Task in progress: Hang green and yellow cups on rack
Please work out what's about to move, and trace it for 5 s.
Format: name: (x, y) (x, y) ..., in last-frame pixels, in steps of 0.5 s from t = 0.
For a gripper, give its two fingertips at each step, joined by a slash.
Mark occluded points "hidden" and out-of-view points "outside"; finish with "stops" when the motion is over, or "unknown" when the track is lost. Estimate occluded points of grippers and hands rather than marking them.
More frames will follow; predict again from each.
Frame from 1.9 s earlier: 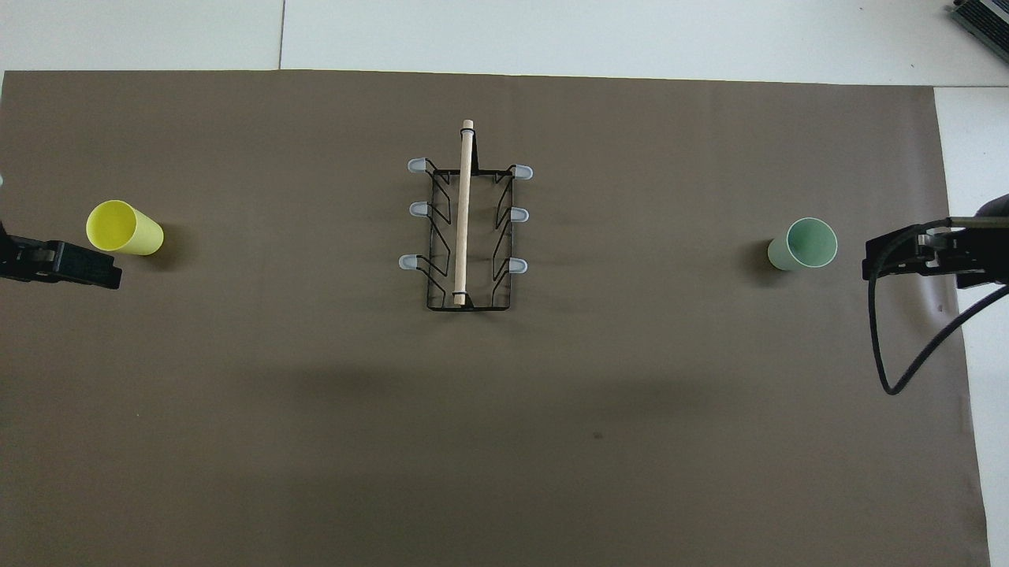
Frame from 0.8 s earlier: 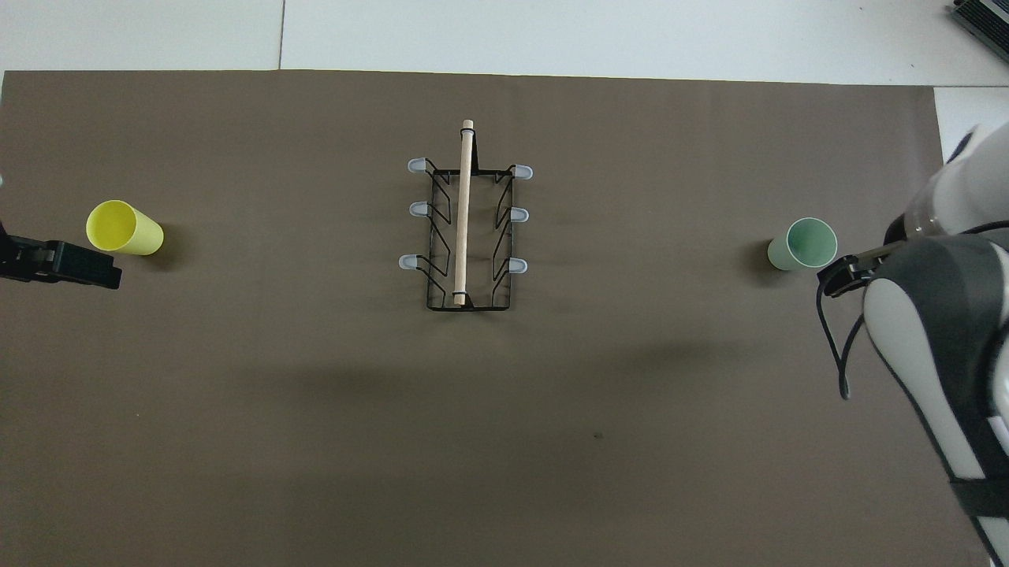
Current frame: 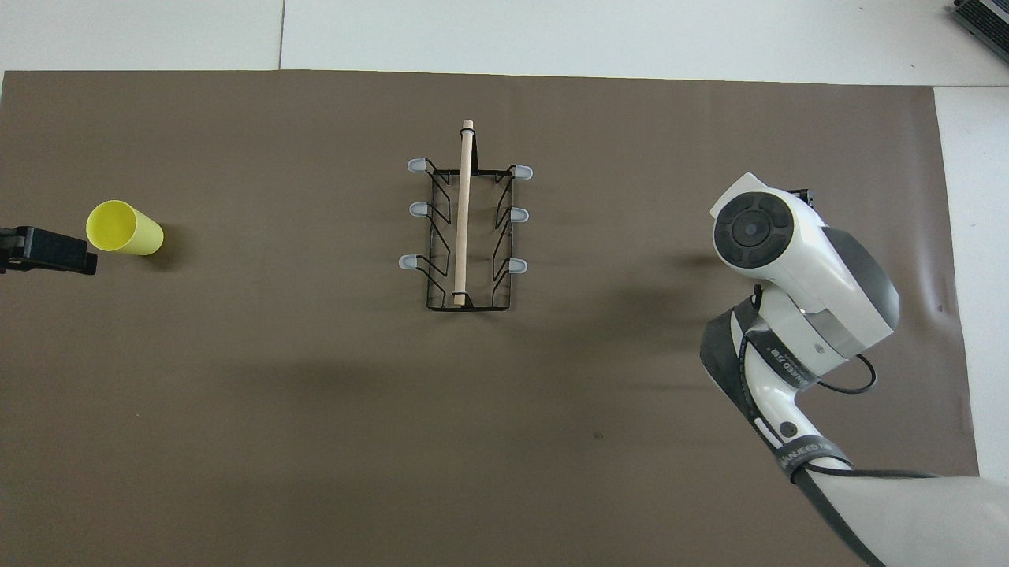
green cup: hidden (802, 246) (802, 246) (806, 247) (810, 245) (814, 245) (816, 243) hidden hidden hidden (710, 222)
robot's left gripper: (85, 263)/(0, 263) (43, 185)/outside (29, 150)/outside (25, 164)/outside (32, 192)/(33, 251) (50, 218)/(71, 270) (90, 229)/(118, 274) (110, 226)/(144, 266) (121, 219)/(157, 259) (126, 217)/(162, 257) (137, 214)/(172, 252)
robot's right gripper: (809, 217)/(809, 278) (771, 221)/(801, 271) (773, 228)/(798, 279) (783, 228)/(804, 279) (797, 221)/(818, 272) (799, 224)/(818, 267) (804, 222)/(812, 261) (825, 226)/(813, 269) (798, 230)/(775, 269) (756, 221)/(727, 256) (720, 208)/(689, 237)

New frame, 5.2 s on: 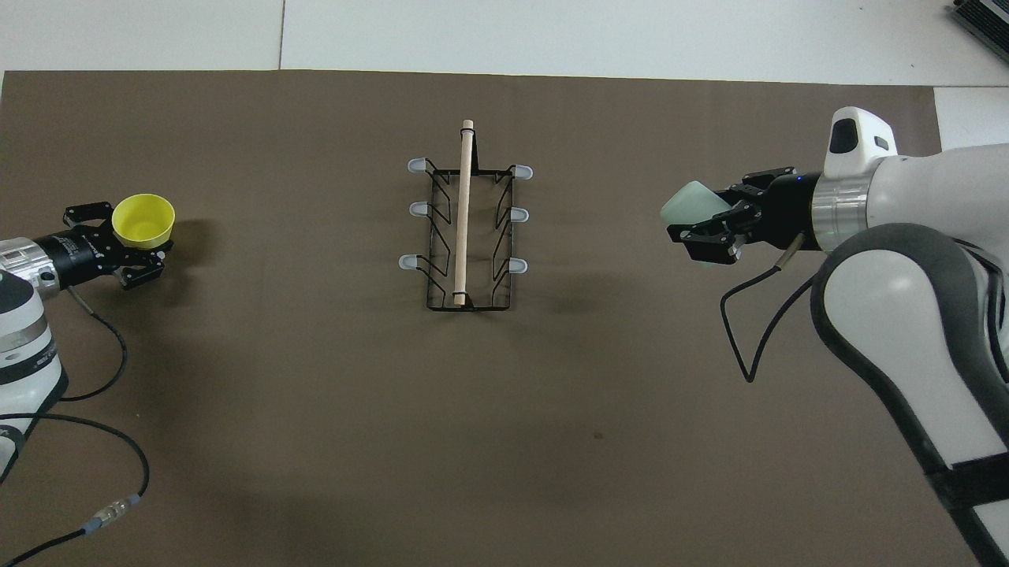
yellow cup: (143, 222) (112, 191) (77, 176) (42, 154) (65, 146) (126, 142) (211, 136) (268, 147) (290, 169) (334, 217) (349, 233)
green cup: (697, 216) (683, 216) (670, 224) (622, 235) (576, 241) (548, 242) (528, 237) (524, 234) (519, 240) (510, 248) (505, 252)
robot's left gripper: (145, 214)/(170, 242) (115, 179)/(144, 211) (71, 155)/(96, 196) (21, 127)/(43, 173) (49, 115)/(56, 164) (111, 100)/(99, 148) (194, 87)/(169, 132) (255, 100)/(221, 138) (301, 129)/(260, 160) (352, 181)/(309, 209) (360, 197)/(317, 222)
robot's right gripper: (706, 202)/(675, 231) (683, 195)/(657, 226) (668, 200)/(643, 233) (621, 206)/(592, 239) (567, 221)/(534, 252) (550, 219)/(516, 249) (533, 208)/(498, 241) (531, 203)/(496, 239) (527, 213)/(492, 248) (514, 220)/(480, 255) (510, 225)/(477, 259)

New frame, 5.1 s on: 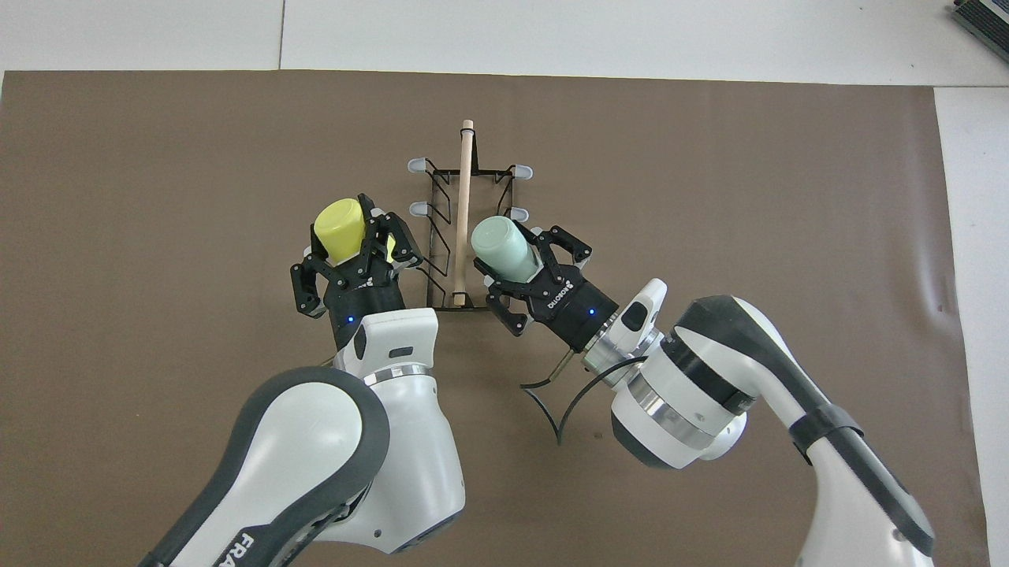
yellow cup: (350, 235) (374, 244) (396, 248) (407, 254) (414, 259) (420, 261) stops
green cup: (504, 252) (506, 261) (509, 271) stops
robot's left gripper: (361, 197)/(318, 222) (380, 208)/(340, 232) (402, 212)/(365, 235) (409, 217)/(373, 240) (421, 224)/(382, 249) (427, 212)/(376, 247) (383, 167)/(325, 207) (312, 124)/(241, 153) (245, 101)/(168, 122) (216, 115)/(133, 119) (162, 164)/(80, 158)
robot's right gripper: (510, 225)/(477, 259) (516, 224)/(476, 264) (533, 213)/(487, 259) (590, 179)/(539, 224) (659, 149)/(605, 197) (741, 127)/(685, 185) (806, 123)/(756, 191) (865, 158)/(825, 224) (897, 181)/(848, 239) (849, 224)/(790, 272) (901, 277)/(816, 294)

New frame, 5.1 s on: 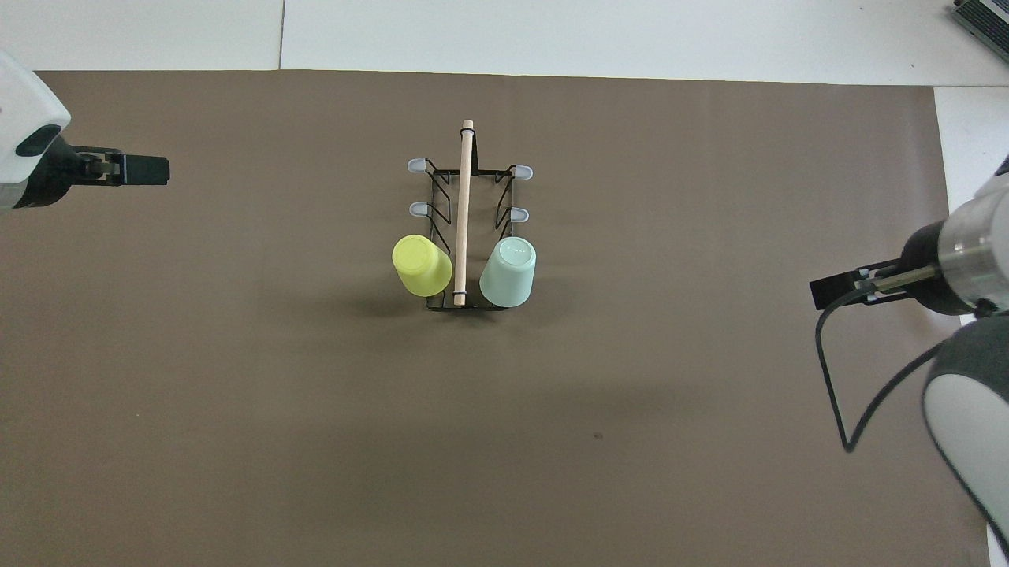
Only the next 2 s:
robot's left gripper: (159, 171)/(77, 165) (119, 218)/(31, 209) (119, 242)/(32, 232) (126, 259)/(40, 251) (121, 263)/(34, 256)
robot's right gripper: (913, 279)/(827, 294) (966, 287)/(879, 292) (972, 285)/(887, 287) (985, 279)/(897, 286) (976, 281)/(889, 285)

